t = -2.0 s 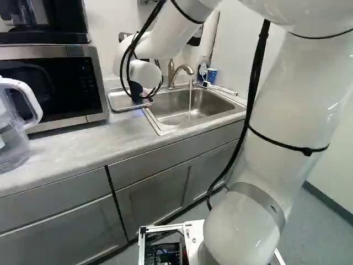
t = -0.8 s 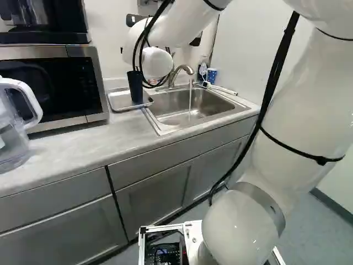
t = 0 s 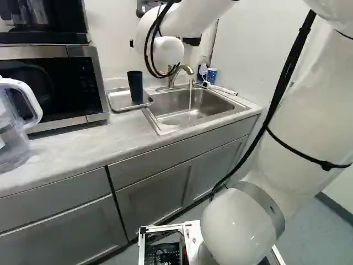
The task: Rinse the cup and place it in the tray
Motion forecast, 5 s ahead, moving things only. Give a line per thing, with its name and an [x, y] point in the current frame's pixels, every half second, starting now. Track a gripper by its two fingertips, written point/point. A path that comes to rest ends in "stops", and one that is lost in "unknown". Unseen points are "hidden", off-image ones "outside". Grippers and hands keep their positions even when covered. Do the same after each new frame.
black two-finger gripper: [135, 43]/[166, 41] [141, 39]/[172, 37] [147, 36]/[178, 35] [152, 36]/[183, 36] [153, 39]/[183, 39] [152, 43]/[181, 44] [149, 47]/[177, 48] [149, 50]/[177, 50] [148, 51]/[177, 52] stops

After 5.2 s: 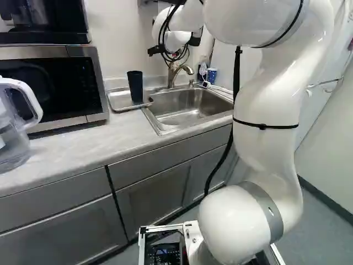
black two-finger gripper: [150, 54]/[179, 55] [153, 53]/[182, 54] [156, 51]/[185, 53] [159, 50]/[189, 53] [165, 51]/[195, 54] [170, 54]/[202, 56] [173, 62]/[207, 66] [172, 74]/[206, 78] [171, 77]/[205, 80] stops

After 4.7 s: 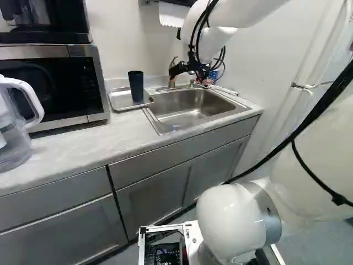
metal faucet handle: [173, 61] [178, 61] [180, 60] [182, 60] stops
black two-finger gripper: [171, 79]/[205, 82] [171, 79]/[205, 82] [171, 79]/[205, 82] [171, 79]/[205, 82] [171, 79]/[205, 82] [171, 79]/[205, 82] [171, 79]/[205, 82] [171, 79]/[205, 82] [171, 80]/[205, 83] [173, 83]/[207, 86] [175, 90]/[210, 92]

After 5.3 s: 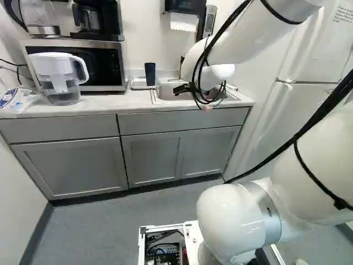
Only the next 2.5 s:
black two-finger gripper: [176, 94]/[212, 96] [178, 103]/[215, 105] [179, 110]/[218, 113] [179, 116]/[219, 118] [180, 119]/[220, 122] [180, 121]/[221, 124]

